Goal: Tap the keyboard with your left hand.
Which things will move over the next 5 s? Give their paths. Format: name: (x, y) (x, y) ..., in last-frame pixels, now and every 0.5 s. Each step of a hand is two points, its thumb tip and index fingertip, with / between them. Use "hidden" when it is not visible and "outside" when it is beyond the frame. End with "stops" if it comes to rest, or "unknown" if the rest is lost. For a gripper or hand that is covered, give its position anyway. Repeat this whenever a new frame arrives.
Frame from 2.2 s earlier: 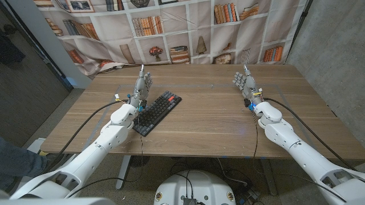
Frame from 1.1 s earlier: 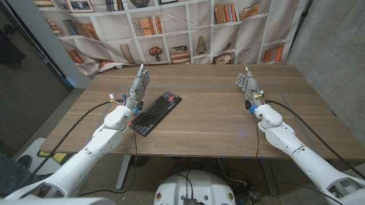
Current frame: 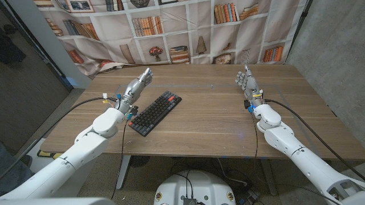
left robot hand: (149, 68)/(151, 71) (153, 73)/(147, 70) (156, 74)/(146, 70) (157, 74)/(147, 69) (157, 77)/(147, 69) (155, 82)/(148, 68) (155, 85)/(152, 70) (154, 88)/(154, 74) (151, 91)/(153, 78) (148, 94)/(152, 82) (149, 97)/(152, 87)
right robot hand: (246, 65)/(238, 72) (245, 65)/(238, 72) (245, 66)/(237, 73) (244, 67)/(237, 74) (244, 68)/(237, 74) (243, 68)/(237, 75) (243, 69)/(237, 76) (243, 70)/(237, 77) (241, 70)/(236, 77) (240, 70)/(235, 76) (238, 70)/(233, 76)

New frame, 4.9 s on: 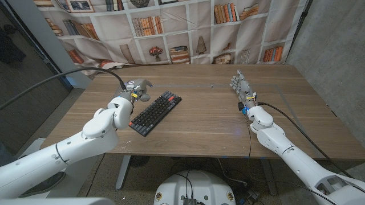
left robot hand: (148, 97)/(152, 87) (151, 99)/(155, 90) (156, 102)/(160, 93) (158, 103)/(162, 96) (159, 104)/(162, 98) (160, 106)/(161, 100) stops

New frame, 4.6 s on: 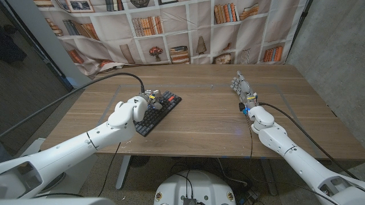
left robot hand: (161, 107)/(161, 102) (162, 107)/(162, 102) (163, 107)/(163, 101) (163, 108)/(163, 102) (162, 108)/(162, 101) (161, 105)/(162, 99) (160, 101)/(162, 95) (160, 95)/(163, 90) (163, 85)/(163, 82) (164, 75)/(161, 74) (160, 68)/(155, 69)

